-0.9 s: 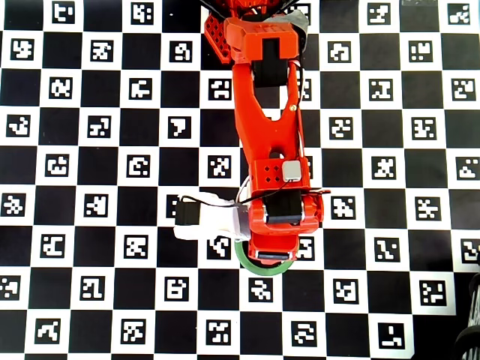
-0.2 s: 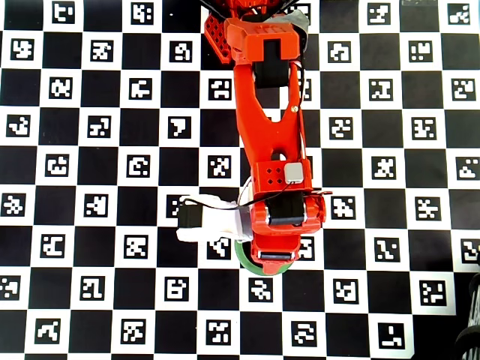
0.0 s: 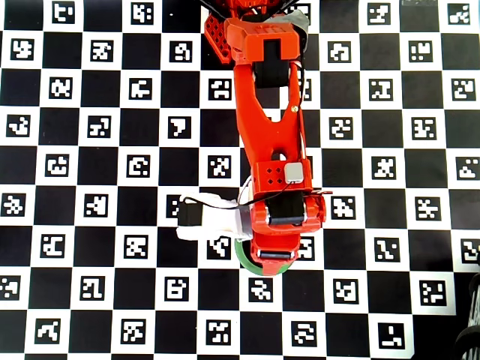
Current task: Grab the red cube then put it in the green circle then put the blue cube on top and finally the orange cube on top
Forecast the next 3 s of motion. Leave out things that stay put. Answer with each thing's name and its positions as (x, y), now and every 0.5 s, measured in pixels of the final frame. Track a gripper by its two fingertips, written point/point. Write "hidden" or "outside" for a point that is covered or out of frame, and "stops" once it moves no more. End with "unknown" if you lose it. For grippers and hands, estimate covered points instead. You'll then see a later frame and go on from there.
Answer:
red robot gripper: (271, 274)/(271, 230) (265, 251)/(268, 202) (209, 188)/(221, 148) (234, 156)/(235, 136) (254, 131)/(248, 128) (257, 133)/(250, 131) (257, 133)/(250, 131)

